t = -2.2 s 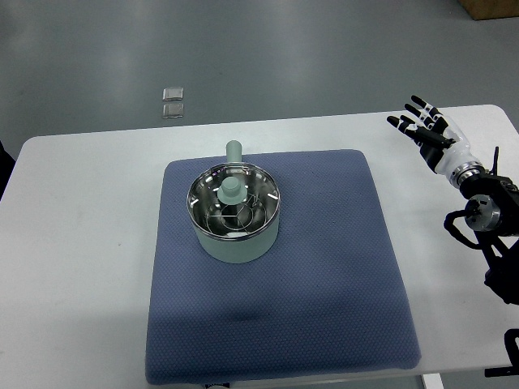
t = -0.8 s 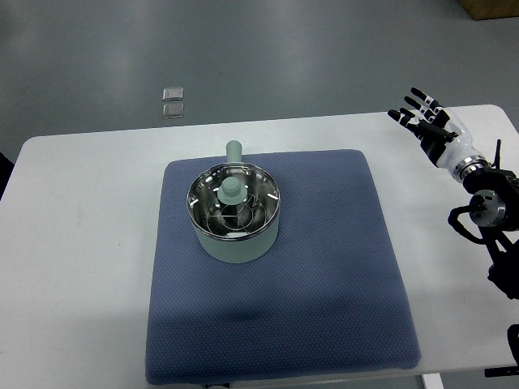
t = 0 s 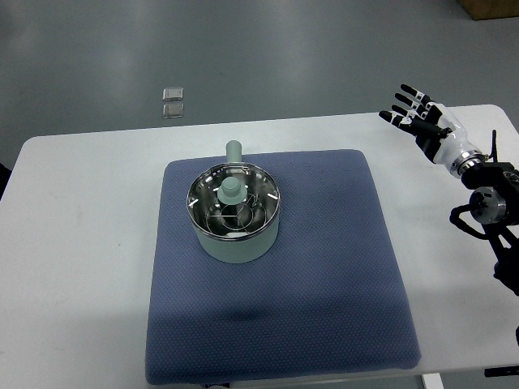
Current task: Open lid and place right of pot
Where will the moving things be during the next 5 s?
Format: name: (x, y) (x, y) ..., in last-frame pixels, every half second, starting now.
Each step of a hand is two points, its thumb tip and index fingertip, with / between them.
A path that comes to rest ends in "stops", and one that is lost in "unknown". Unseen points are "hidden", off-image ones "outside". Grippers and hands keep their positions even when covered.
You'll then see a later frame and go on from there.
white and black robot hand: (380, 114)/(402, 87) (348, 107)/(357, 59) (299, 108)/(282, 41) (256, 131)/(215, 68) (238, 175)/(179, 132) (248, 193)/(194, 170) (251, 192)/(208, 177) (247, 190)/(212, 181) (241, 192)/(210, 185) (242, 192)/(213, 187) (241, 192)/(216, 188)

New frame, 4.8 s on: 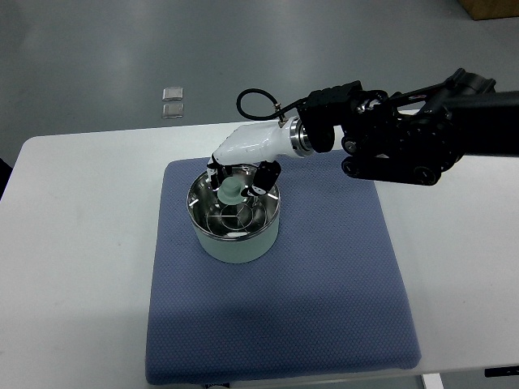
glass lid with green knob: (234, 199) (234, 199) (236, 198) (238, 191) (247, 178) (291, 175) (334, 171) (340, 200) (339, 205) stops
white and black robot hand: (242, 193)/(214, 188) (241, 191)/(219, 189) (243, 189)/(222, 188) (248, 182)/(226, 180) (257, 170)/(235, 168) (300, 166)/(280, 163) (344, 163)/(324, 158) (348, 193)/(330, 187) (346, 194)/(325, 184) (340, 171)/(309, 142) (345, 98)/(339, 55)

